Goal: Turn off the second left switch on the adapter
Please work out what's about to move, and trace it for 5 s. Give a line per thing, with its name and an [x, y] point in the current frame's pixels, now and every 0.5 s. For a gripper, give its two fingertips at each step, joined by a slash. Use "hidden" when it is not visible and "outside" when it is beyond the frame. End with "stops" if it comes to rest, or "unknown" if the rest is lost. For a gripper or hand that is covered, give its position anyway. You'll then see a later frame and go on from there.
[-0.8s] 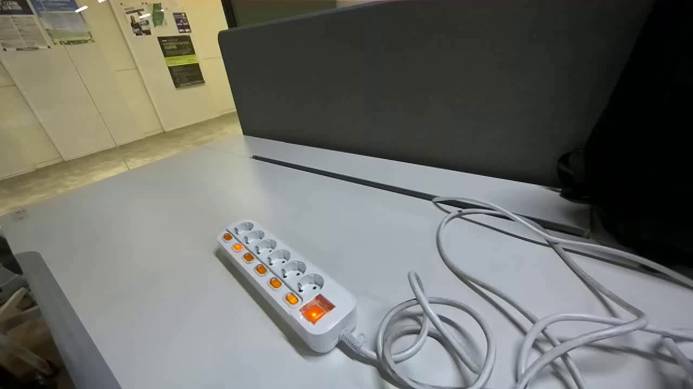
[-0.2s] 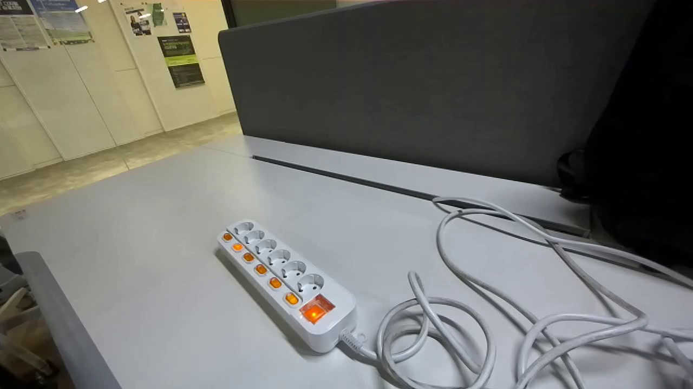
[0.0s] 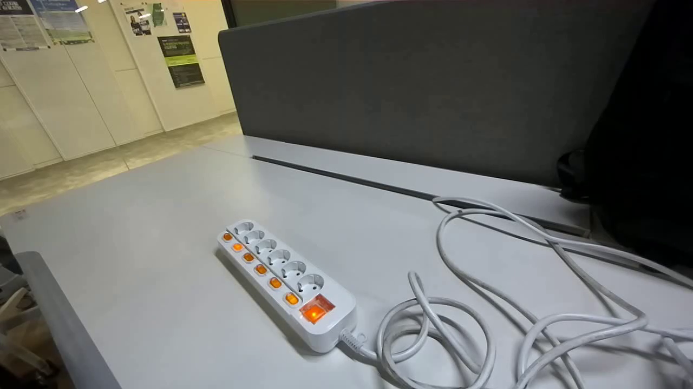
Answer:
black robot gripper: outside [76, 0]/[162, 18] [148, 113]/[227, 117] [193, 187]/[244, 186] [204, 207]/[234, 205] [209, 216]/[225, 215] [216, 225]/[221, 223] [226, 232]/[231, 230] [231, 241]/[235, 239] stops

